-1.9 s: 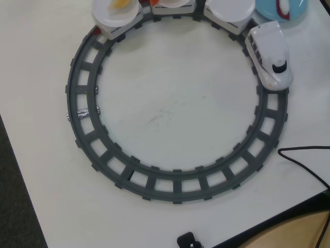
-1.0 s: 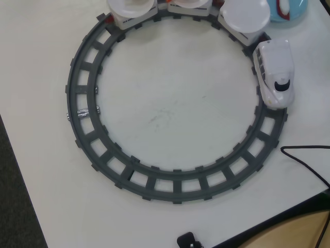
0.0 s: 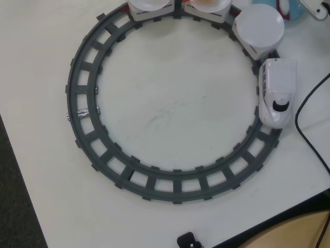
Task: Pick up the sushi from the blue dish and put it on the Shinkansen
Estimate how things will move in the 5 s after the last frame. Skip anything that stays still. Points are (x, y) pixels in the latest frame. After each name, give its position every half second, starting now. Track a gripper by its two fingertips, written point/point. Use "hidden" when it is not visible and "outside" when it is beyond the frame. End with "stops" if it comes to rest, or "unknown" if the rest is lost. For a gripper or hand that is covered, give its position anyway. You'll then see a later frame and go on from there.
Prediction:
red and white tuna sushi: (283, 5) (283, 5) (283, 5) hidden (295, 31) (292, 61) (285, 79) (278, 95) (272, 109) (268, 117) (262, 125)
white toy Shinkansen train with plates: (227, 36) (231, 42) (236, 48) (239, 54) (243, 61) (245, 68) (247, 75) (248, 83) (250, 90) (250, 99) (250, 106)
orange shrimp sushi: (200, 0) (209, 1) (218, 2) (225, 6) (233, 11) (240, 16) (247, 22) (253, 29) (258, 36) (262, 43) (266, 52)
yellow sushi: hidden hidden hidden hidden hidden hidden (219, 0) (225, 0) (234, 2) (242, 6) (249, 12)
white robot gripper: outside outside (280, 0)/(283, 8) outside (298, 21)/(299, 30) (292, 50)/(297, 60) (283, 69)/(291, 80) (275, 82)/(285, 94) (269, 73)/(282, 92) (277, 98)/(284, 100) (263, 132)/(270, 131)

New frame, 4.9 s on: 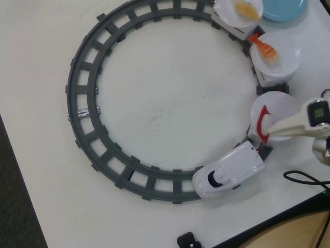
red and white tuna sushi: (265, 124) (251, 127) (231, 132) (215, 136) (215, 136) (215, 136) (215, 136) (215, 136) (219, 136) (217, 132) (198, 134)
white toy Shinkansen train with plates: (250, 105) (249, 113) (247, 120) (245, 128) (242, 135) (238, 142) (233, 148) (228, 153) (224, 156) (222, 158) (218, 161)
orange shrimp sushi: (266, 50) (269, 59) (271, 68) (273, 78) hidden (269, 100) hidden hidden (266, 119) (265, 121) (260, 126)
yellow sushi: (247, 10) (254, 17) (261, 25) (267, 33) (271, 40) (275, 49) (278, 58) (280, 68) (281, 75) (282, 78) (282, 85)
white robot gripper: (267, 130)/(273, 129) (248, 142)/(255, 139) (257, 129)/(264, 129) (257, 114)/(264, 114) (230, 96)/(237, 98) (213, 102)/(228, 105) (197, 119)/(225, 122) (191, 132)/(222, 133) (205, 136)/(226, 136) (212, 132)/(221, 132) (197, 133)/(205, 133)

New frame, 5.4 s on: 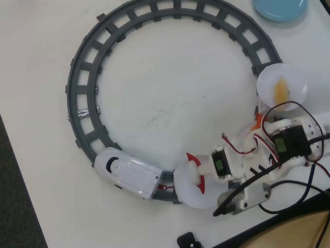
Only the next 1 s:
red and white tuna sushi: (195, 173) (199, 175) (201, 177)
white toy Shinkansen train with plates: (212, 164) (205, 167) (199, 169)
orange shrimp sushi: (255, 132) (250, 139) (245, 144)
yellow sushi: (281, 94) (279, 104) (277, 112)
white robot gripper: (197, 171)/(204, 168) (187, 177)/(207, 169) (179, 182)/(209, 170)

